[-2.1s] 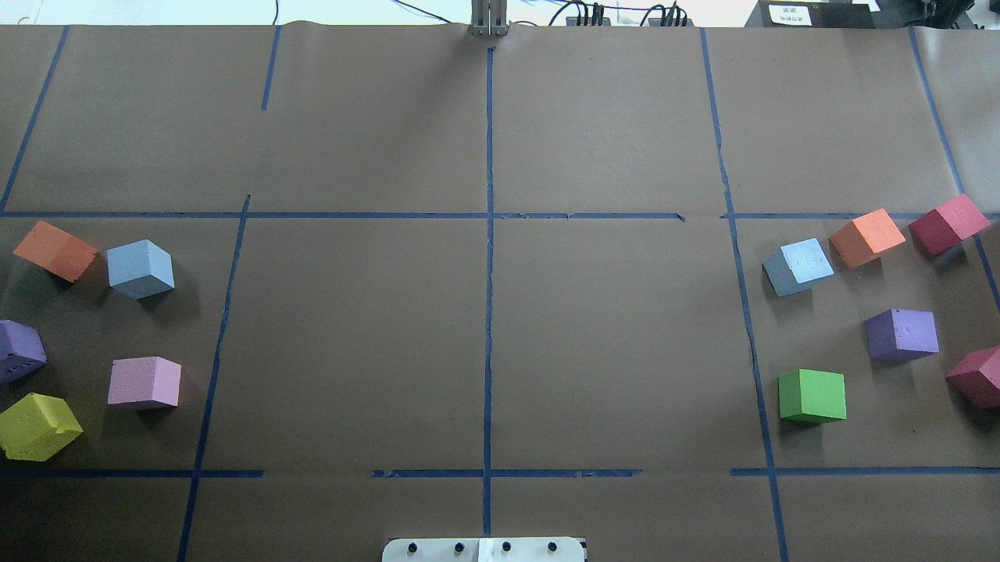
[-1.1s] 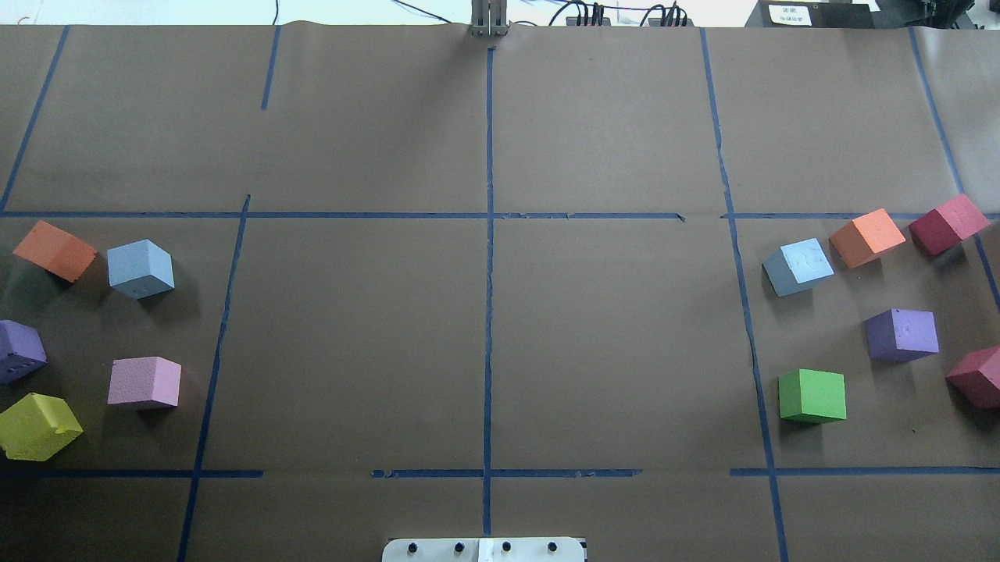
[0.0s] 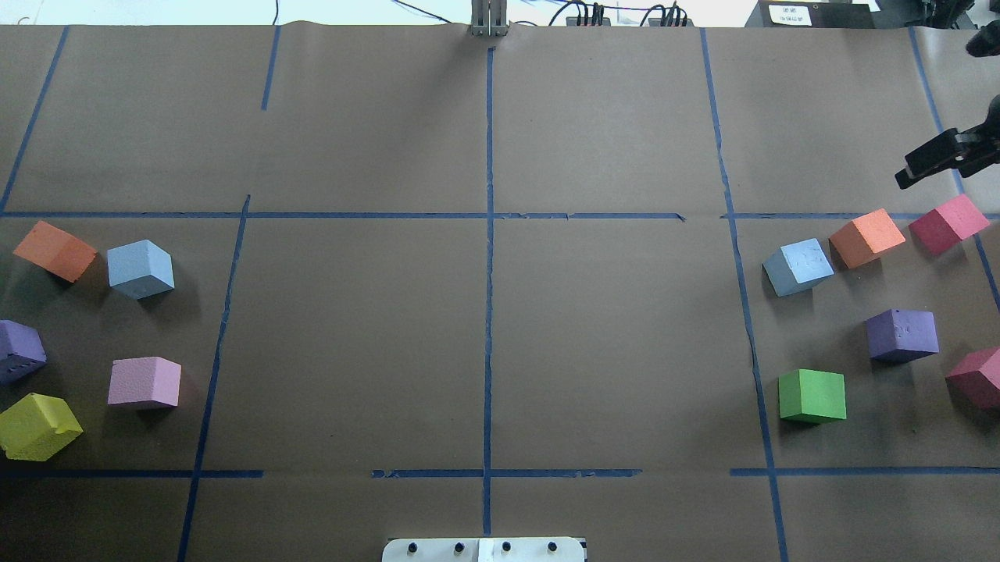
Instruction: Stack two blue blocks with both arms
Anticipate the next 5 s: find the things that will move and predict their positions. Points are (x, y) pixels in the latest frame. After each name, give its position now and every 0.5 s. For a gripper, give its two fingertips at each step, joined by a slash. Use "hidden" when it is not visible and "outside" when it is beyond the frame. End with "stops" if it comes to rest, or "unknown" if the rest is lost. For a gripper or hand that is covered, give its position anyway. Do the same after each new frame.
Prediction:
light blue block: (798, 267) (798, 267) (798, 267) (798, 268) (788, 267) (688, 238) (550, 236) (491, 260) stops
robot's right gripper: (899, 182)/(957, 172) (800, 227)/(856, 216) (778, 256)/(832, 243) (774, 272)/(822, 259) (772, 273)/(804, 265) (674, 238)/(707, 237) (527, 233)/(562, 236) (475, 261)/(509, 262) (476, 265)/(509, 266) (464, 262)/(513, 264) (460, 233)/(519, 237)

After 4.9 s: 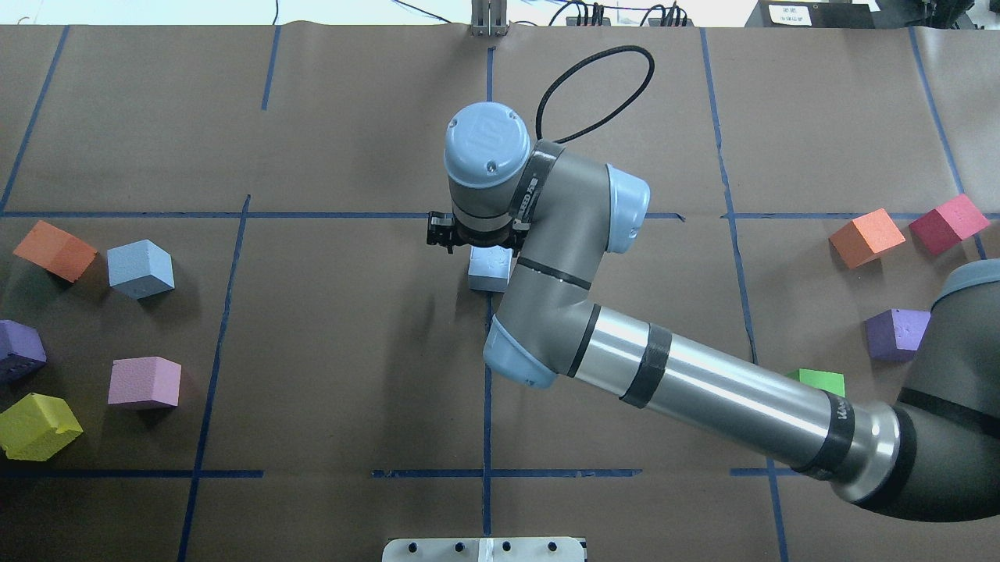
light blue block: (141, 269) (141, 269) (141, 269) (141, 269) (141, 269) (141, 269) (141, 269) (141, 269) (146, 266) (195, 243) (311, 215)
robot's left gripper: outside outside outside outside/(41, 198) (70, 245)/(132, 228) (99, 244)/(158, 229) (105, 256)/(165, 241) (109, 274)/(168, 261) (122, 282)/(173, 272) (175, 254)/(212, 249) (301, 218)/(338, 215)
robot's right gripper: (457, 244)/(515, 247) (575, 153)/(640, 149) (850, 138)/(907, 117) outside outside outside outside stops

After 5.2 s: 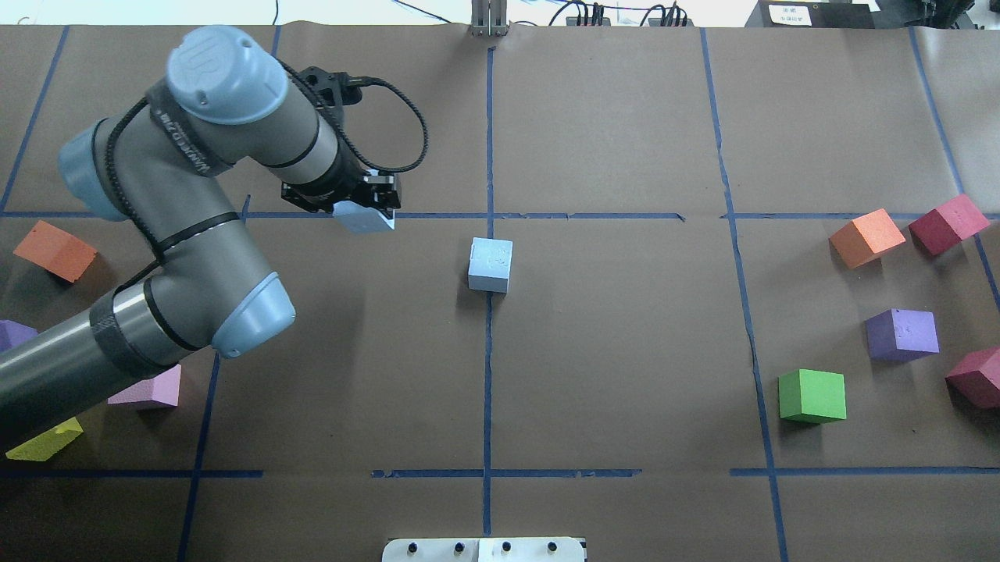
light blue block: (364, 205) (430, 219) (471, 230) (484, 244) (488, 253) stops
robot's left gripper: (350, 215)/(388, 213) (447, 219)/(487, 220) (465, 231)/(502, 235) (468, 249)/(505, 254) (470, 258)/(507, 264) (472, 260)/(510, 265) (466, 255)/(526, 260) (436, 222)/(502, 225) (237, 175)/(299, 190) outside/(9, 161) outside

